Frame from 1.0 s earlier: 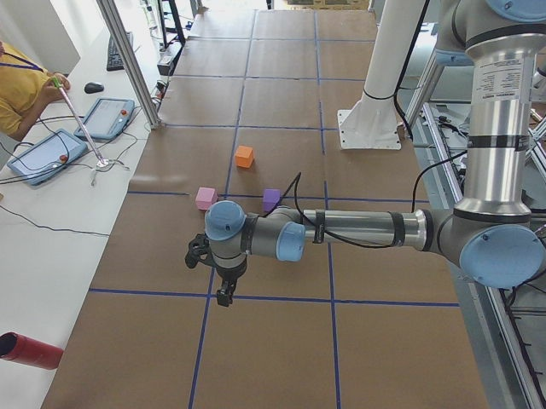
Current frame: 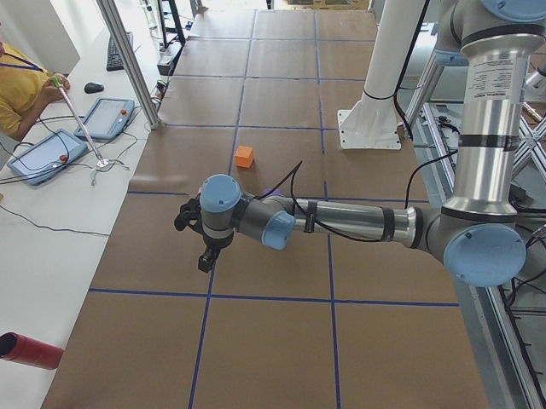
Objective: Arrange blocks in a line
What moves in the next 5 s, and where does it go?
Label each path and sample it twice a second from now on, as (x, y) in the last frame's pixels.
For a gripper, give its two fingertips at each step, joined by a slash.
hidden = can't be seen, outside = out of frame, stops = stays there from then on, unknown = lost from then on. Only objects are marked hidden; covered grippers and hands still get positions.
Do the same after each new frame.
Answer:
orange block: (244, 157) (244, 157) (244, 157) (244, 157) (244, 157) (241, 159) (236, 163) (235, 174) (234, 186) (234, 198) (234, 202)
black robot gripper: (203, 272)/(206, 268) (214, 236)/(217, 231) (226, 199)/(228, 194) (237, 163)/(239, 157) (243, 164)/(245, 154) (242, 167)/(242, 158) (240, 172)/(238, 162) (238, 183)/(236, 172) (235, 195)/(235, 185) (233, 208)/(234, 197) (212, 211)/(214, 203)

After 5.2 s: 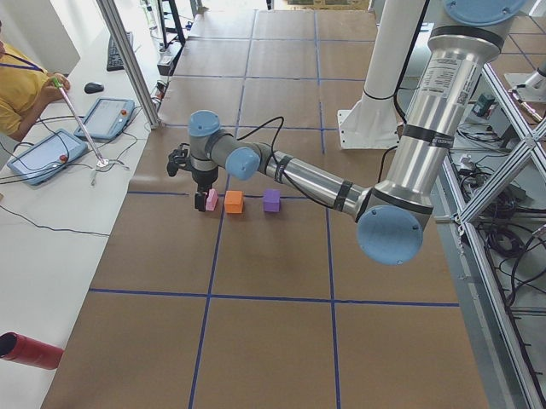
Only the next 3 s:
black robot gripper: (200, 211)/(202, 205) (207, 247)/(210, 242) (214, 283)/(217, 278) (219, 302)/(222, 297) stops

